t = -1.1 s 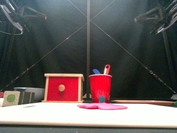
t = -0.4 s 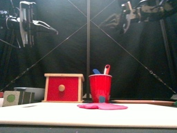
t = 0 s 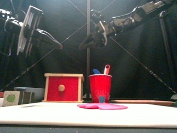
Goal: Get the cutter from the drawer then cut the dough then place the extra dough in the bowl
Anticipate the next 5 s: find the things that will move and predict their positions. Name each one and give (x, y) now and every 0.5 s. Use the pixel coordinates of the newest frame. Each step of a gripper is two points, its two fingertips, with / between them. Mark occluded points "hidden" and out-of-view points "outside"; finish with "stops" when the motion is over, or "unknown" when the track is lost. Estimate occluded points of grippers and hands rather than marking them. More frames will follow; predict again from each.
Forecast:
robot's left gripper: (55, 43)/(55, 43) (56, 67)/(56, 67) (55, 69)/(55, 69) (54, 71)/(54, 71) (52, 76)/(59, 67) (46, 84)/(57, 72) (49, 88)/(61, 77) (51, 89)/(61, 79) (52, 89)/(61, 80) (52, 90)/(61, 81) (52, 89)/(60, 82)
robot's right gripper: (84, 43)/(84, 43) (69, 60)/(69, 61) (66, 70)/(66, 70) (66, 73)/(66, 73) (66, 74)/(66, 74) (65, 73)/(66, 74) (65, 73)/(66, 73) (64, 74)/(65, 74) (66, 75)/(66, 75) stops

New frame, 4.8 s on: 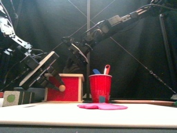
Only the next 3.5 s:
robot's left gripper: (52, 89)/(60, 82) (52, 89)/(59, 82) (51, 91)/(62, 81) (50, 92)/(62, 81) (53, 90)/(63, 81) (53, 90)/(62, 82) (51, 90)/(61, 81) (50, 90)/(60, 81)

